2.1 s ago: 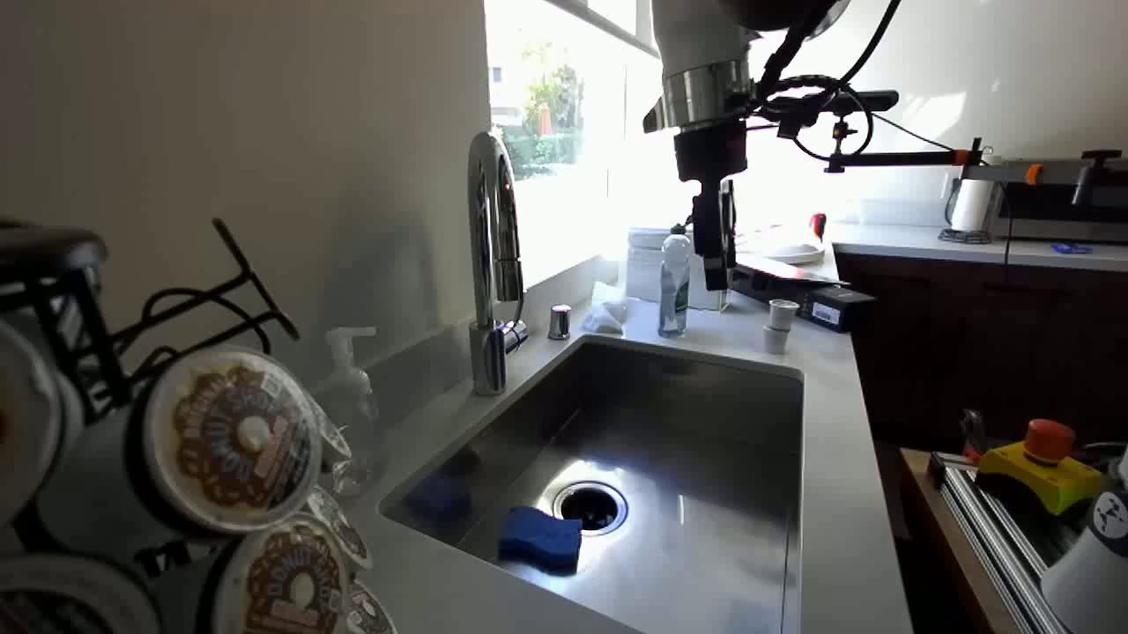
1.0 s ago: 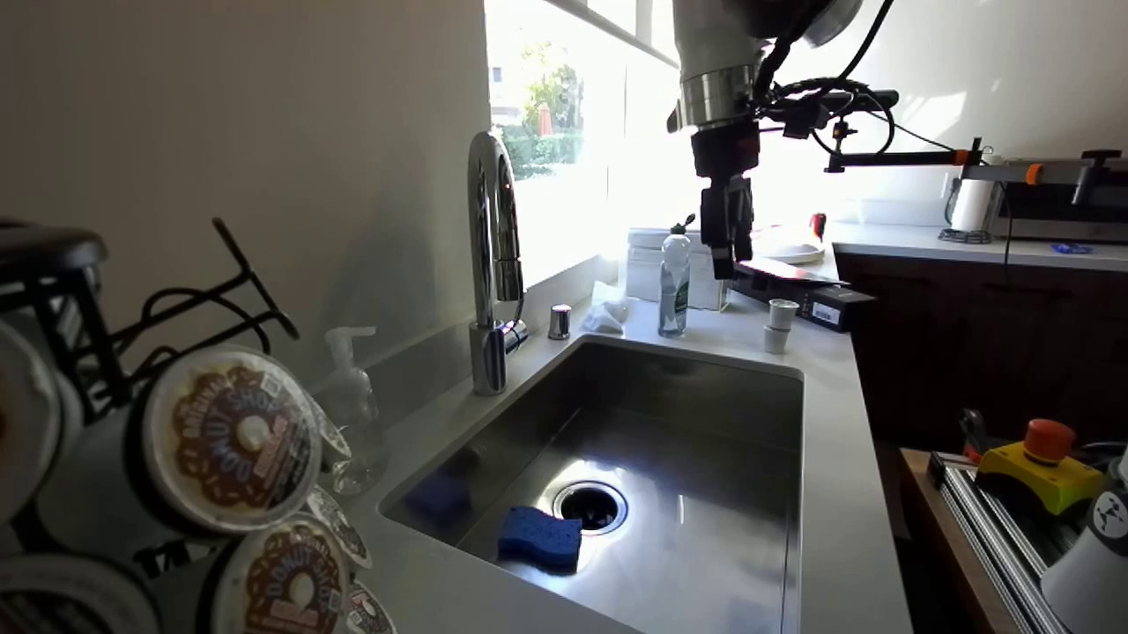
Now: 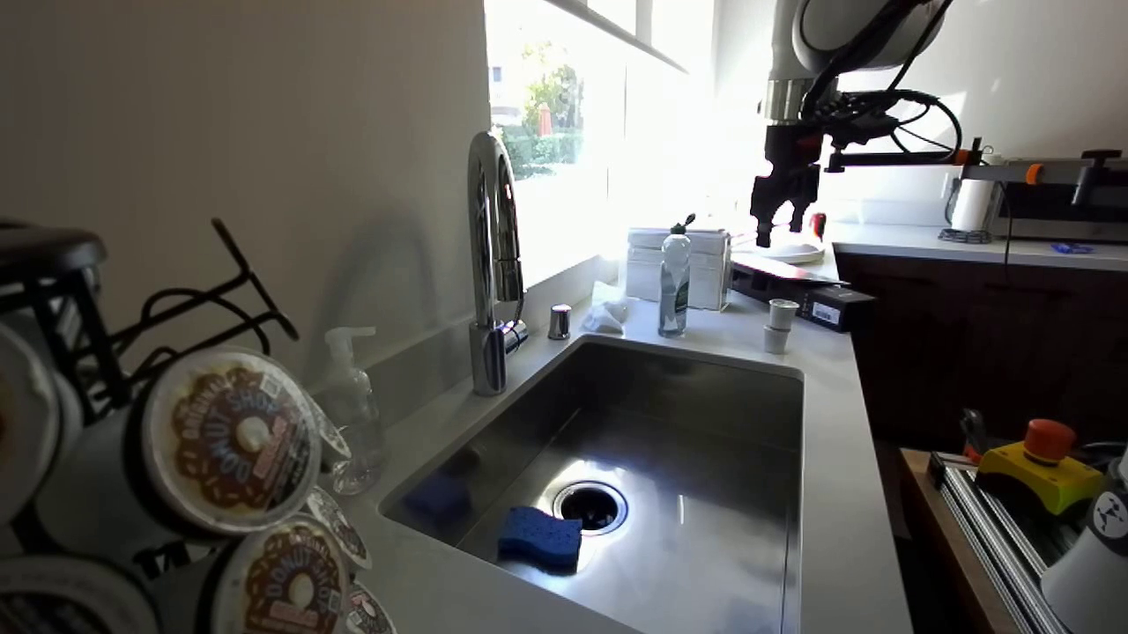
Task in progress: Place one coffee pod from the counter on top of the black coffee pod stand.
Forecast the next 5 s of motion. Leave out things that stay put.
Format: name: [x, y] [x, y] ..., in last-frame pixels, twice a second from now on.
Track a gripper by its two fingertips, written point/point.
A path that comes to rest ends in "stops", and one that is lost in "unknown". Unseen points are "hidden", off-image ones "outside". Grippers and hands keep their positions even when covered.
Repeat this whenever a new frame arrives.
gripper: [792, 234]/[763, 247] [803, 233]/[773, 245] [808, 237]/[779, 248] [810, 250]/[792, 260] [806, 263]/[792, 273] [803, 266]/[788, 277] [804, 271]/[793, 282] [792, 278]/[788, 291] [785, 291]/[785, 304] [783, 295]/[783, 308] [781, 301]/[782, 311]

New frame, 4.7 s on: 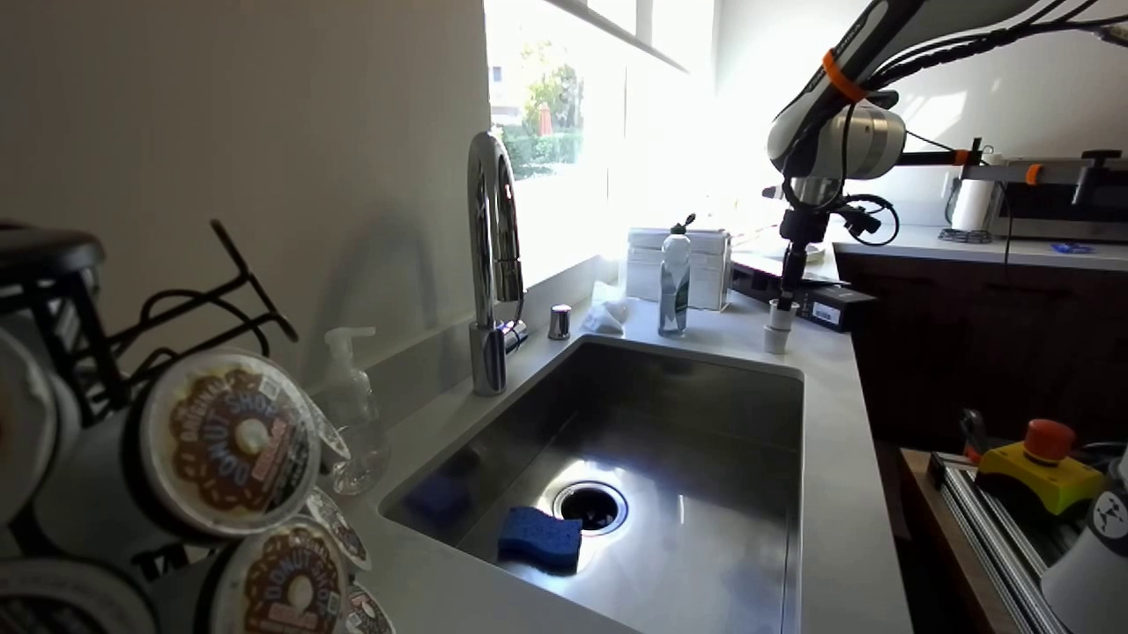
white coffee pod: [782, 315] [782, 315] [780, 313] [777, 306] [770, 292] [757, 269] [735, 248] [712, 238] [704, 238] [678, 232] [637, 217]
gripper: [782, 298]/[782, 310] [781, 302]/[781, 312] [779, 303]/[779, 311] [777, 299]/[777, 307] [768, 281]/[768, 288] [753, 261]/[756, 267] [734, 228]/[744, 235] [698, 223]/[714, 230] [697, 224]/[713, 230] [670, 219]/[690, 226] [624, 198]/[653, 209]

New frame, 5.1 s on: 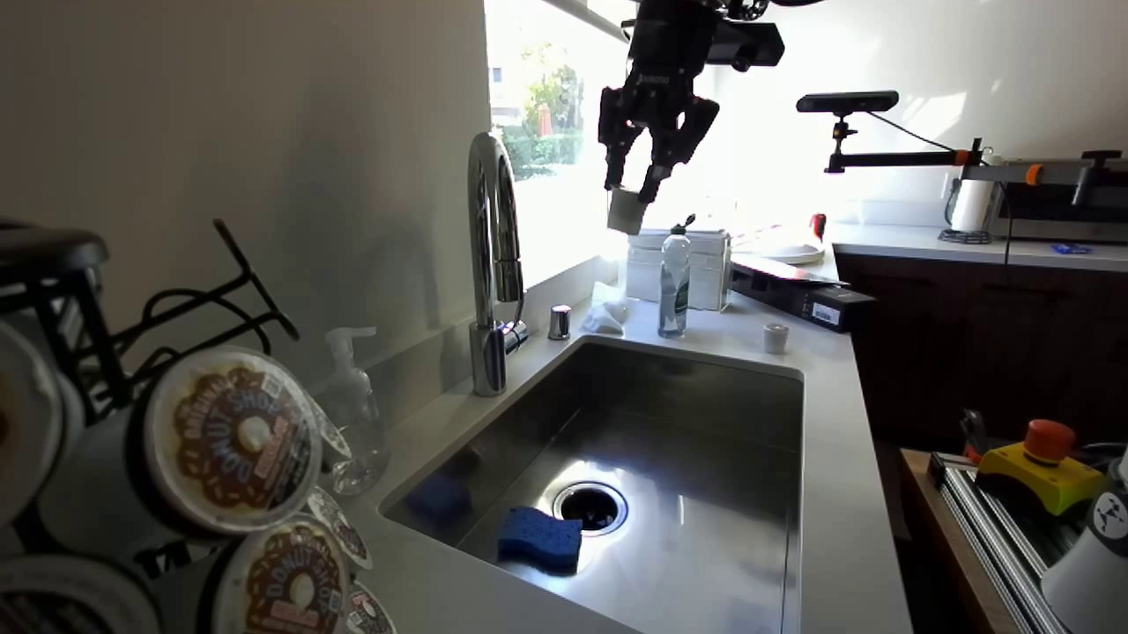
white coffee pod: [626, 211] [594, 196] [590, 199] [544, 168] [482, 126] [445, 108] [390, 87] [306, 61] [225, 35] [147, 23] [49, 67]
gripper: [612, 191]/[643, 202] [573, 173]/[615, 188] [569, 177]/[613, 191] [526, 148]/[582, 167] [423, 76]/[500, 106] [403, 78]/[482, 109] [337, 10]/[441, 56] outside/[341, 34] outside/[312, 6] outside/[262, 0] outside/[144, 42]

